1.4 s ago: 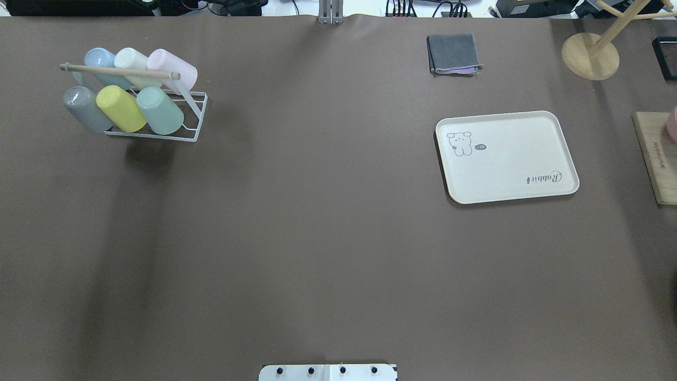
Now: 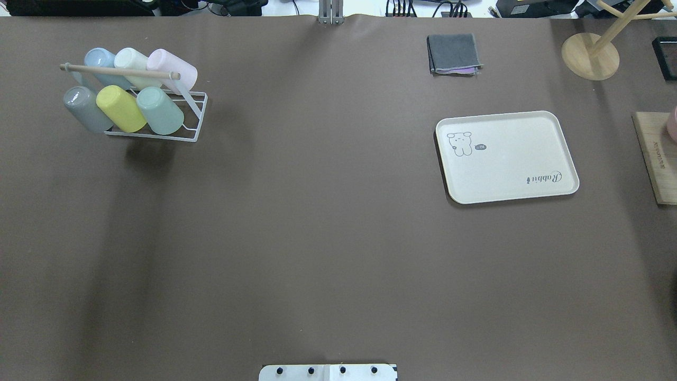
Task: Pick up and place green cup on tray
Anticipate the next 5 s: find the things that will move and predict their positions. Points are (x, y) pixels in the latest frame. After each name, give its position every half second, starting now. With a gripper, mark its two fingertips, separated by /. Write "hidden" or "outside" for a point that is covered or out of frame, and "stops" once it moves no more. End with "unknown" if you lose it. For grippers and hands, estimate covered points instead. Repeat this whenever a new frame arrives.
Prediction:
robot's left gripper: outside outside outside outside outside (6, 113)/(60, 120) (55, 119)/(105, 132) (122, 123)/(159, 159) (151, 106)/(160, 160) (180, 111)/(169, 159) (185, 105)/(162, 144)
robot's right gripper: outside outside outside outside (622, 130)/(658, 128) (580, 121)/(613, 121) (562, 128)/(593, 128) (555, 137)/(582, 137) (557, 141)/(574, 142) (558, 143)/(573, 143) (557, 145)/(571, 146)

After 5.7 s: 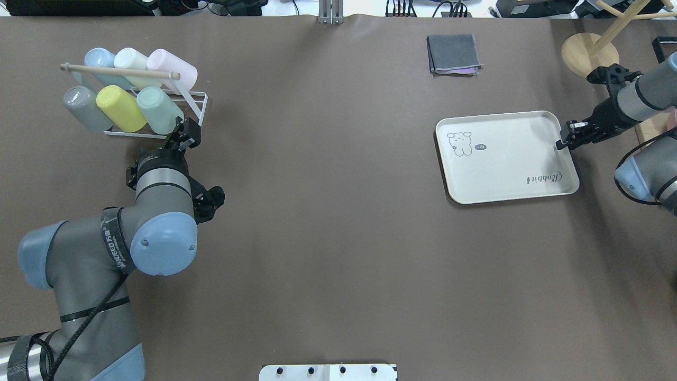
white rabbit tray: (507, 157) (507, 157) (504, 156) (500, 155) (475, 140) (427, 133) (367, 144) (326, 162) (319, 179) (317, 186) (321, 187)
green cup: (160, 110) (160, 110) (160, 110) (160, 110) (160, 110) (160, 110) (159, 110) (158, 109) (156, 105) (153, 98) (151, 94)
robot's left gripper: (180, 118)/(146, 146) (180, 126)/(140, 145) (178, 128)/(137, 144) (177, 125)/(136, 140) (181, 121)/(140, 135) (180, 113)/(140, 128) (177, 103)/(137, 118) (173, 94)/(134, 110) (171, 88)/(136, 101) (165, 80)/(137, 90) (163, 75)/(134, 85)
robot's right gripper: (558, 146)/(569, 147) (557, 147)/(567, 147) (561, 148)/(563, 148) (557, 144)/(558, 144) (537, 132)/(538, 132) (490, 131)/(491, 131) (435, 142)/(437, 143) (391, 161)/(393, 161) (383, 168)/(385, 168) (382, 174)/(383, 174) (385, 176)/(387, 176)

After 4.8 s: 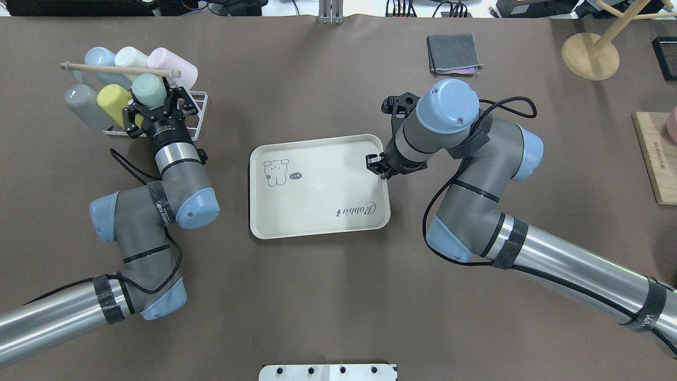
green cup: (150, 93) (151, 95) (156, 99) (159, 99) (159, 99) (156, 98) (152, 96) (151, 94) (145, 87) (137, 74) (128, 56)
robot's left gripper: (163, 76)/(134, 86) (163, 77)/(134, 87) (169, 81)/(140, 91) (171, 83)/(142, 92) (171, 84)/(141, 91) (172, 82)/(141, 88) (167, 82)/(137, 88) (169, 79)/(137, 86) (164, 71)/(131, 76) (157, 61)/(123, 65) (150, 39)/(114, 44)
robot's right gripper: (384, 176)/(385, 176) (387, 177)/(389, 177) (390, 181)/(391, 181) (388, 184)/(393, 184) (380, 181)/(411, 181) (417, 144)/(454, 147) (511, 102)/(551, 103) (612, 95)/(657, 92) outside outside outside

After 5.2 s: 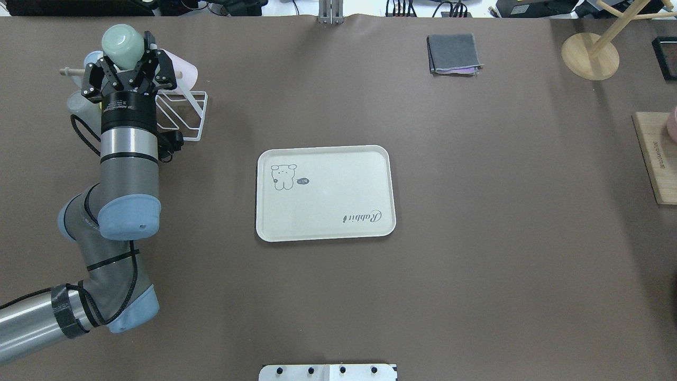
green cup: (124, 48) (175, 68) (227, 88) (279, 108) (308, 134) (314, 143) (312, 148) (318, 153) (325, 160) (332, 167) (336, 171)
robot's left gripper: (148, 31)/(112, 36) (172, 22)/(143, 34) (223, 46)/(218, 72) (273, 89)/(286, 120) (310, 127)/(326, 153) (313, 143)/(329, 164) (315, 144)/(331, 164) (317, 150)/(333, 170) (322, 154)/(338, 173) (329, 164)/(345, 184) (333, 168)/(349, 188)

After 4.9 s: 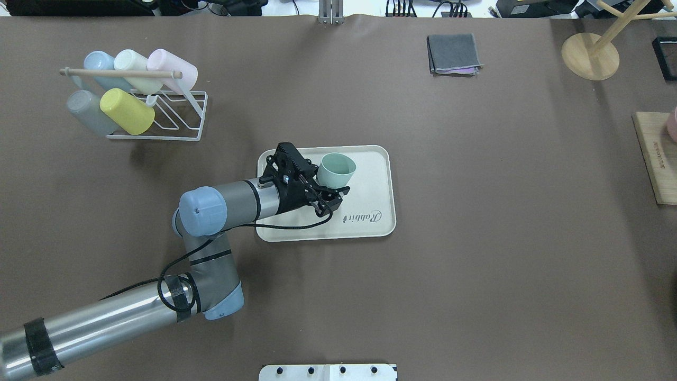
robot's left gripper: (333, 169)/(349, 188) (332, 165)/(348, 185) (331, 162)/(348, 185) (332, 161)/(349, 185) (332, 160)/(350, 185) (329, 157)/(351, 188) (341, 148)/(363, 181) (373, 123)/(400, 160) (326, 25)/(362, 66) outside outside

